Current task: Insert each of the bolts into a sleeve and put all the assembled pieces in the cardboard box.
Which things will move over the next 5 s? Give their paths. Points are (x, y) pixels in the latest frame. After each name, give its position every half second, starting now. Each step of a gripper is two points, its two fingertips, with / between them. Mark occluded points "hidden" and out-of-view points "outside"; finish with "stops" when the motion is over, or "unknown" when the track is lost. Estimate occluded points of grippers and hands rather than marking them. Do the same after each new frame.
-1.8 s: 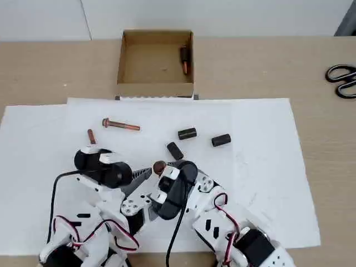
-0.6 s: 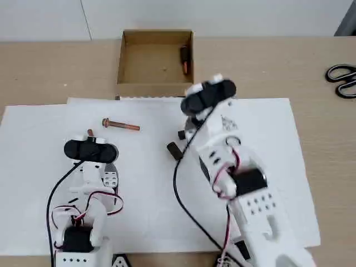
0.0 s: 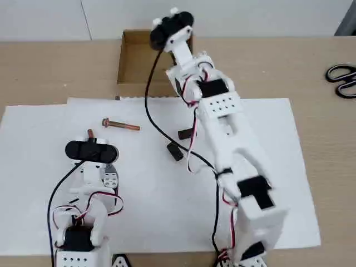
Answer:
left gripper: (107, 155)/(111, 155) (107, 155)/(111, 155) (107, 155)/(111, 155) (99, 155)/(104, 156) (93, 156)/(98, 156) (93, 156)/(98, 156) (93, 156)/(98, 156) (93, 156)/(98, 156) (93, 156)/(98, 156) (93, 156)/(98, 156) (83, 141)/(88, 141)
right gripper: (171, 66)/(181, 62) (172, 70)/(183, 64) (172, 73)/(184, 66) (175, 97)/(189, 89) (173, 124)/(189, 117) (166, 148)/(182, 141) (167, 156)/(184, 149) (167, 157)/(181, 149) (168, 158)/(179, 150) (175, 132)/(186, 125) (203, 126)/(214, 120)

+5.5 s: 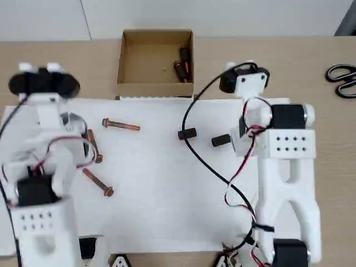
copper bolt: (121, 125) (121, 125) (121, 125) (121, 125) (121, 125) (121, 125) (121, 125) (121, 125) (120, 126) (117, 102) (116, 92)
left gripper: (67, 115)/(72, 116) (70, 114)/(75, 114) (98, 122)/(101, 120) (102, 126)/(107, 118) (105, 129)/(112, 117) (108, 131)/(116, 116) (110, 132)/(117, 116) (112, 132)/(119, 116) (113, 130)/(118, 121) (110, 103)/(115, 96) (110, 87)/(118, 85)
right gripper: (240, 144)/(251, 140) (257, 171)/(269, 170) (265, 174)/(276, 175) (267, 174)/(279, 175) (269, 174)/(281, 175) (271, 174)/(283, 175) (271, 174)/(283, 175) (271, 174)/(283, 175) (271, 174)/(283, 175) (271, 174)/(283, 175) (251, 168)/(264, 165)

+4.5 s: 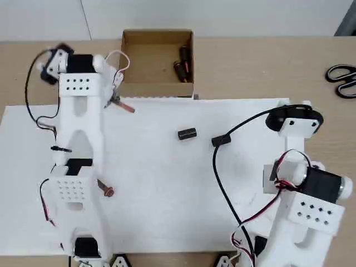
black sleeve: hidden hidden (249, 154) (246, 152) hidden hidden (171, 172) (171, 172) (171, 172) (171, 172) hidden
copper bolt: (117, 102) (116, 92) (123, 43) (117, 100) (120, 141) (122, 144) (135, 146) (147, 151) (154, 151) (159, 155) (161, 163)
left gripper: (110, 103)/(115, 96) (110, 87)/(118, 85) (118, 46)/(130, 46) (111, 95)/(124, 97) (109, 130)/(121, 127) (110, 138)/(122, 132) (124, 140)/(136, 134) (136, 143)/(148, 139) (142, 143)/(154, 138) (148, 146)/(159, 142) (153, 155)/(164, 153)
right gripper: (271, 174)/(283, 175) (251, 168)/(264, 165) (244, 161)/(256, 156) (238, 161)/(252, 154) (188, 173)/(197, 163) (185, 173)/(195, 164) (172, 176)/(181, 166) (166, 177)/(175, 167) stops

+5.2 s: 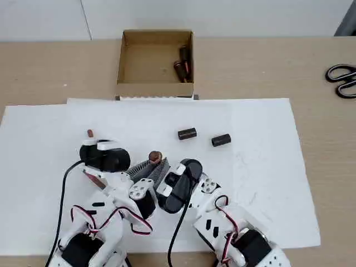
copper bolt: (162, 166) (164, 172) (170, 171) (171, 170) (181, 163) (189, 157) hidden hidden hidden (170, 61) (170, 63)
left gripper: (155, 160)/(166, 157) (156, 169)/(166, 169) (163, 170)/(171, 172) (163, 166)/(173, 173) (140, 158)/(148, 162) (122, 152)/(127, 154) (119, 154)/(123, 155) (117, 154)/(122, 155) (117, 154)/(122, 155) (117, 154)/(122, 155) (112, 153)/(117, 154)
right gripper: (164, 177)/(173, 167) (162, 179)/(171, 169) (166, 176)/(175, 166) (166, 176)/(175, 166) (176, 169)/(185, 160) (183, 146)/(192, 138) (180, 103)/(190, 96) (176, 81)/(187, 76) (172, 74)/(183, 69) (168, 68)/(179, 63) (167, 70)/(182, 63)

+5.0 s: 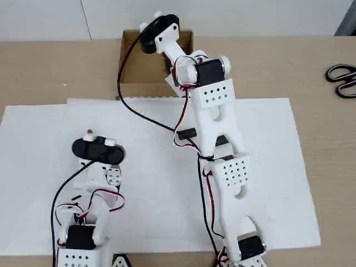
black sleeve: (187, 133) (187, 133) (187, 133) (187, 133) (187, 135) (186, 135) (184, 123) hidden hidden hidden hidden
black sleeve: (221, 140) (221, 140) hidden (221, 140) (221, 142) (222, 152) stops
left gripper: (112, 153)/(117, 154) (105, 152)/(110, 152) (105, 152)/(109, 152) (105, 152)/(109, 152) (105, 152)/(109, 152) (104, 152)/(109, 152) (100, 152)/(105, 152) (85, 150)/(90, 151) (77, 150)/(83, 149) (80, 179)/(88, 172) (82, 185)/(97, 171)
right gripper: (167, 70)/(182, 63) (185, 107)/(194, 96) (196, 129)/(199, 113) (188, 137)/(187, 120) (189, 142)/(186, 127) (188, 140)/(187, 130) (192, 126)/(192, 115) (215, 120)/(220, 110) (233, 148)/(240, 139) (265, 167)/(275, 161) (268, 171)/(279, 167)

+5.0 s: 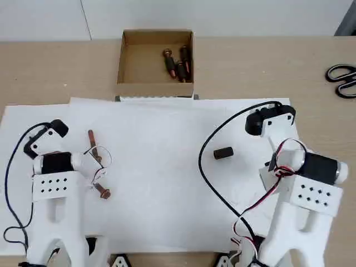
copper bolt: (95, 184) (95, 184) (94, 186) (92, 176) (85, 154) (82, 144) (84, 135) (84, 125) stops
left gripper: (82, 185)/(97, 171) (88, 197)/(106, 183) (90, 196)/(105, 185) (90, 186)/(100, 177) (84, 164)/(93, 154) (84, 155)/(89, 141) (85, 154)/(89, 129) (68, 154)/(83, 129) (61, 153)/(85, 143) (56, 143)/(75, 144) (50, 130)/(63, 141)

